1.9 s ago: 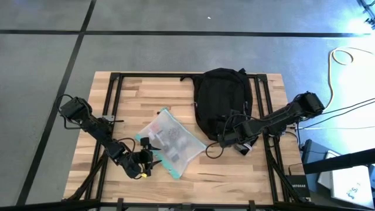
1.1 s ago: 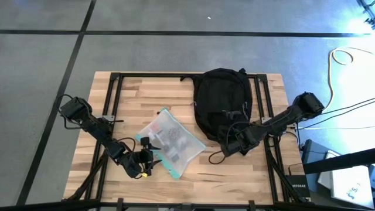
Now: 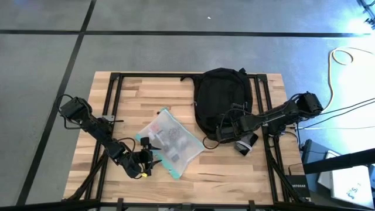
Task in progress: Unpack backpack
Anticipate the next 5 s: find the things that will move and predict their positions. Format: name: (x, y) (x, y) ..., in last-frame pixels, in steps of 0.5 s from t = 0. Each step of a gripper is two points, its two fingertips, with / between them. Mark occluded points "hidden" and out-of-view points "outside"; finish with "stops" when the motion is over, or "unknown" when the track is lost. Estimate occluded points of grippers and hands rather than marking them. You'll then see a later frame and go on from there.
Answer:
black backpack: (223, 104) (213, 110) (201, 112) (199, 113) (199, 113) (199, 113) (199, 113) (196, 115) (192, 117) (188, 118) (186, 118)
translucent pouch with teal edge: (171, 142) (170, 143) (167, 146) (166, 147) (166, 147) (166, 147) (166, 146) (160, 148) (156, 148) (165, 142) (180, 144)
robot's left gripper: (161, 150)/(162, 160) (161, 151)/(161, 161) (160, 154)/(160, 163) (151, 160)/(149, 168) (154, 155)/(150, 160) (157, 145)/(156, 151) (158, 144)/(158, 146) (157, 146)/(157, 146) (154, 142)/(154, 142) (161, 134)/(161, 134) (178, 134)/(178, 134)
robot's right gripper: (221, 119)/(226, 109) (209, 118)/(209, 117) (201, 107)/(202, 107) (199, 112)/(199, 112) (199, 112)/(199, 112) (199, 112)/(199, 112) (199, 113)/(199, 113) (196, 112)/(196, 112) (193, 112)/(193, 112) (189, 113)/(189, 113) (187, 116)/(187, 115)

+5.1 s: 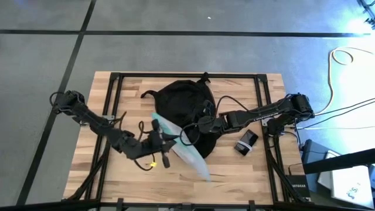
black backpack: (186, 118) (186, 118) (185, 117) (187, 114) (188, 111) (188, 110) (189, 109) (191, 112) (191, 117) (187, 120) (186, 124)
translucent pouch with teal edge: (183, 145) (191, 162) (189, 150) (184, 138) (181, 128) (181, 123) (182, 121) (184, 124) (184, 130) (182, 138) (183, 145)
robot's left gripper: (182, 136)/(182, 136) (192, 155)/(192, 155) (191, 143)/(191, 143) (187, 123)/(187, 123) (182, 110)/(182, 110) (176, 102)/(176, 102) (181, 101)/(181, 101) (185, 108)/(185, 108) (183, 110)/(187, 114) (175, 114)/(179, 124) (166, 143)/(165, 155)
robot's right gripper: (187, 116)/(187, 115) (187, 116)/(187, 116) (185, 119)/(185, 119) (182, 124)/(182, 124) (181, 127)/(181, 127) (179, 130)/(179, 130) (178, 133)/(178, 132) (178, 136)/(178, 136) (179, 139)/(179, 139) (179, 137)/(179, 137) (179, 135)/(179, 134)

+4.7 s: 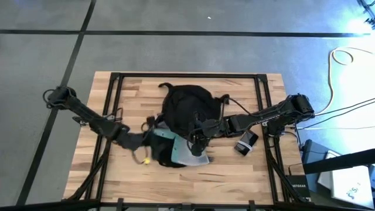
black backpack: (186, 124) (186, 124) (188, 125) (191, 128) (193, 133) (192, 132) (189, 129) (187, 130) (183, 132) (179, 131) (177, 129)
translucent pouch with teal edge: (183, 144) (184, 146) (183, 147) (185, 149) (187, 151) (187, 150) (184, 147) (183, 148) (180, 152) (176, 152) (175, 149)
robot's left gripper: (171, 128)/(173, 141) (166, 134)/(168, 145) (163, 119)/(168, 127) (168, 112)/(175, 119) (174, 113)/(182, 120) (188, 125)/(190, 128) (176, 115)/(176, 117) (172, 114)/(175, 119) (169, 121)/(173, 131) (159, 118)/(164, 129) (156, 114)/(160, 124)
robot's right gripper: (179, 135)/(179, 134) (179, 136)/(179, 136) (178, 138)/(179, 138) (178, 142)/(178, 142) (177, 142)/(177, 142) (178, 144)/(178, 144) (178, 143)/(178, 143) (178, 142)/(178, 142) (178, 142)/(178, 142) (178, 139)/(178, 139) (179, 138)/(179, 138)

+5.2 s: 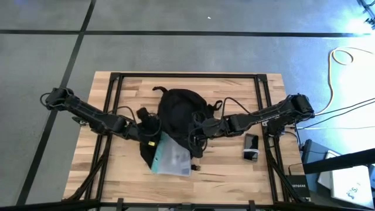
black backpack: (176, 128) (185, 135) (186, 130) (186, 130) (186, 130) (186, 130) (186, 130) (185, 132) (186, 129) (189, 125) (184, 124)
translucent pouch with teal edge: (174, 148) (183, 159) (179, 152) (179, 152) (179, 152) (179, 152) (181, 153) (182, 155) (183, 149) (184, 140) (181, 137)
robot's left gripper: (158, 118)/(162, 128) (158, 116)/(163, 126) (165, 135)/(163, 146) (167, 151)/(165, 164) (171, 171)/(167, 182) (171, 161)/(168, 169) (177, 146)/(177, 155) (182, 162)/(180, 168) (183, 143)/(183, 143) (180, 120)/(180, 120) (173, 117)/(174, 117)
robot's right gripper: (179, 138)/(179, 138) (179, 138)/(179, 138) (179, 138)/(179, 138) (179, 137)/(179, 137) (179, 137)/(179, 137) (179, 137)/(179, 137) (180, 141)/(180, 141) (179, 141)/(179, 141) (180, 148)/(180, 148) (180, 150)/(180, 150) (181, 151)/(181, 151)

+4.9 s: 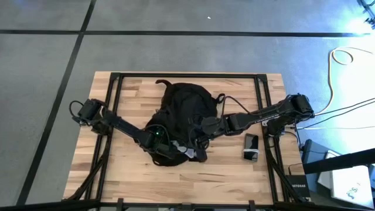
black backpack: (184, 123) (184, 129) (184, 131) (184, 131) (184, 129) (184, 130) (184, 130) (183, 129) (182, 129) (176, 123) (173, 119)
translucent pouch with teal edge: (181, 136) (183, 140) (184, 141) (185, 141) (185, 139) (184, 140) (184, 140) (184, 139) (184, 139) (179, 131) (171, 124)
robot's left gripper: (173, 114)/(173, 114) (175, 127)/(178, 138) (164, 162)/(159, 176) (172, 153)/(170, 165) (173, 156)/(173, 157) (165, 167)/(164, 169) (171, 157)/(168, 171) (172, 156)/(169, 167) (170, 154)/(170, 154) (166, 142)/(166, 142) (155, 124)/(155, 124)
robot's right gripper: (181, 151)/(181, 151) (182, 149)/(182, 149) (181, 141)/(181, 141) (180, 139)/(180, 139) (180, 137)/(180, 137) (180, 136)/(180, 136) (180, 136)/(180, 136) (180, 136)/(180, 136) (178, 133)/(178, 133) (176, 131)/(176, 131) (182, 108)/(182, 108)

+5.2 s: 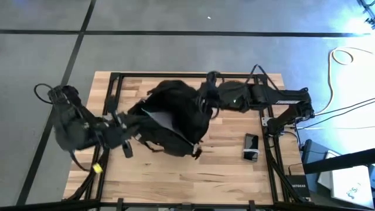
black backpack: (172, 118) (168, 112) (180, 96) (195, 80) (205, 79) (199, 112) (194, 120) stops
translucent pouch with teal edge: (168, 121) (162, 112) (175, 97) (190, 83) (204, 81) (199, 113) (194, 120) (192, 124) stops
robot's left gripper: (149, 116)/(149, 116) (142, 94)/(142, 94) (155, 94)/(155, 94) (181, 78)/(181, 78) (191, 98)/(191, 98) (183, 142)/(183, 142) (175, 155)/(174, 159) (184, 145)/(181, 159) (180, 121)/(183, 132) (180, 107)/(185, 118) (185, 105)/(187, 115)
robot's right gripper: (185, 95)/(185, 95) (184, 85)/(184, 85) (187, 73)/(187, 73) (203, 47)/(203, 47) (208, 52)/(208, 52) (192, 103)/(192, 103) (188, 111)/(188, 111) (188, 113)/(188, 113) (186, 116)/(186, 116) (185, 118)/(185, 118) (187, 121)/(187, 121)

